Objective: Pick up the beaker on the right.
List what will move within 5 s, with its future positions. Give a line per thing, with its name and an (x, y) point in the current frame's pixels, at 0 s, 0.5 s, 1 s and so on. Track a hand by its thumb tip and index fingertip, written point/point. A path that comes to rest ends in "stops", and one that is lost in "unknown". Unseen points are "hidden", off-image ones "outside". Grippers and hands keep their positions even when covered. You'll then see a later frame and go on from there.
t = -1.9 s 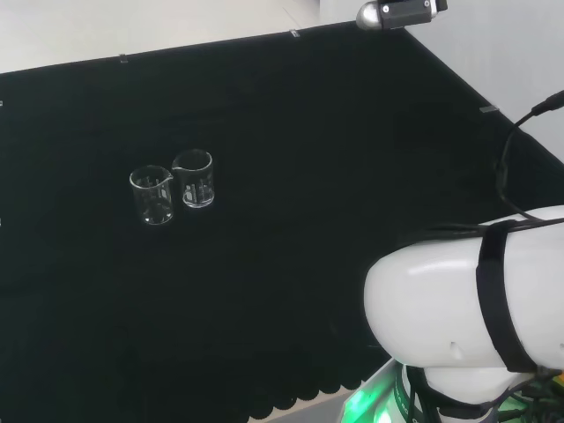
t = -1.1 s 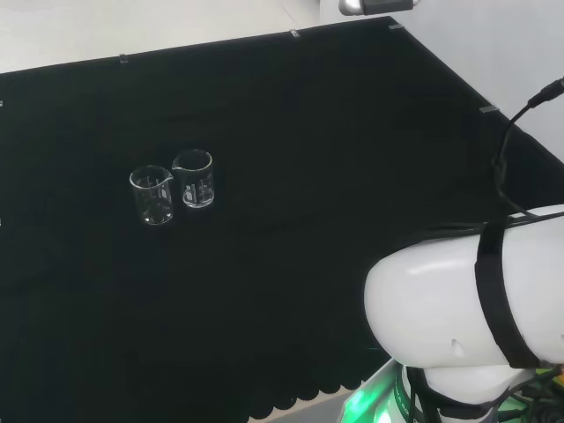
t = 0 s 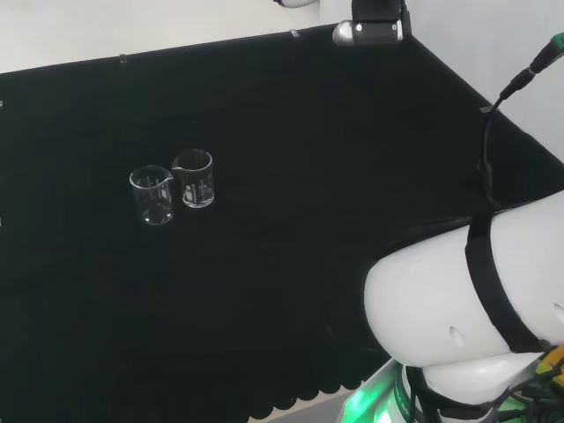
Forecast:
white and black robot hand: outside (276, 7)/(284, 0) (274, 26)/(284, 2) (267, 48)/(276, 21) (264, 71)/(271, 38) (263, 75)/(271, 34) (251, 111)/(254, 72) (240, 131)/(236, 93) (231, 144)/(223, 104) (224, 149)/(213, 111) (219, 156)/(204, 118)

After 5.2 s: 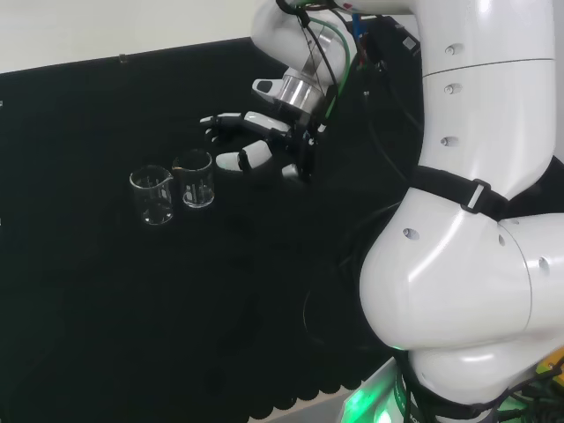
white and black robot hand: (217, 160)/(201, 122) (214, 166)/(197, 126) (211, 170)/(194, 131) (208, 173)/(189, 135) (204, 175)/(186, 138) (202, 179)/(184, 141) (200, 182)/(183, 144) (198, 182)/(182, 145) (197, 182)/(179, 146) (194, 184)/(175, 148) (191, 185)/(173, 149)

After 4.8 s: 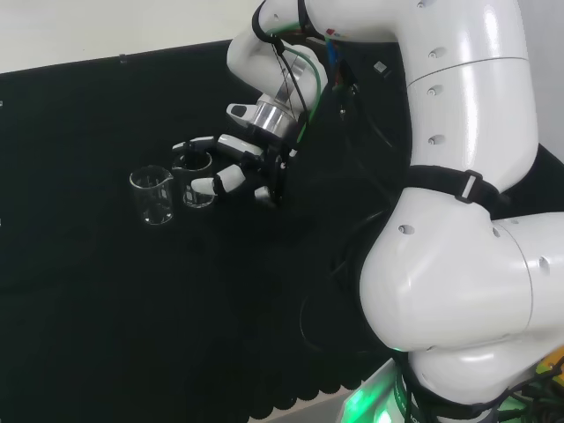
clear glass beaker: (195, 179) (195, 179) (195, 179) (195, 179) (195, 179) (195, 178) (197, 176) (199, 174) (204, 170) (211, 164) (218, 160)
white and black robot hand: (192, 184)/(174, 148) (189, 186)/(172, 152) (189, 187)/(171, 154) (188, 188)/(171, 157) (187, 188)/(171, 160) (186, 187)/(173, 163) (186, 186)/(178, 162) (186, 185)/(185, 160) (191, 182)/(189, 156) (199, 178)/(195, 151) (206, 174)/(199, 147)

